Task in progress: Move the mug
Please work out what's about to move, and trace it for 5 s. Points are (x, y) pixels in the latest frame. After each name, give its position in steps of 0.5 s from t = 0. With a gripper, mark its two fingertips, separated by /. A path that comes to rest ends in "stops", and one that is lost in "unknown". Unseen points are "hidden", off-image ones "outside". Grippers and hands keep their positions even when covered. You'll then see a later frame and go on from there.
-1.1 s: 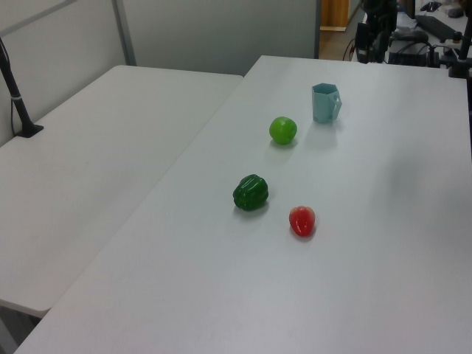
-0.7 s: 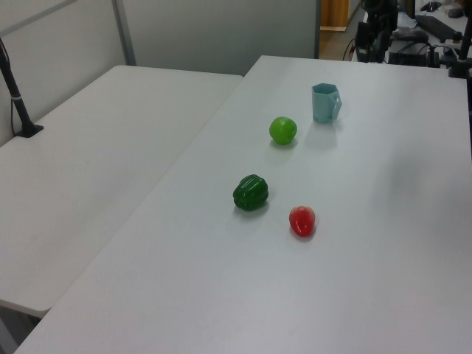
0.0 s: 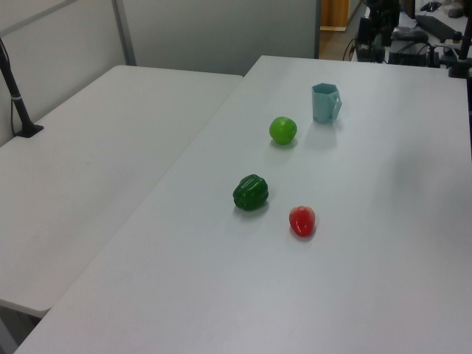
light teal hexagonal mug: (325, 103) (325, 103) (325, 103) (325, 103) (325, 103) (325, 102) (325, 101) (324, 98) (322, 96) (321, 91) (315, 92)
gripper: (385, 47)/(367, 58) (387, 45)/(369, 56) (376, 63)/(357, 72) (362, 81)/(341, 87) (353, 94)/(332, 99) (352, 100)/(332, 105) (344, 110)/(332, 113) (341, 111)/(334, 113) (338, 110)/(333, 111) (340, 101)/(335, 103) (338, 105)/(334, 107)

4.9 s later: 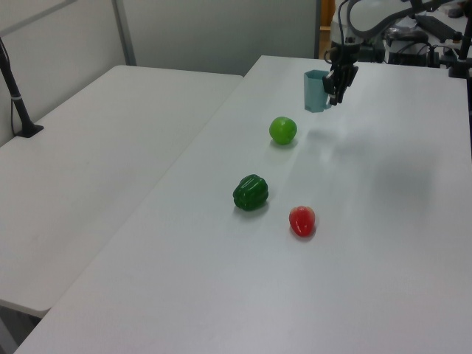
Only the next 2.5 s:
light teal hexagonal mug: (318, 91) (301, 103) (289, 121) (282, 137) (278, 136) (278, 136)
gripper: (339, 102)/(335, 105) (326, 113)/(323, 116) (314, 130)/(311, 133) (306, 146)/(303, 150) (304, 144)/(297, 154) (321, 109)/(308, 125)

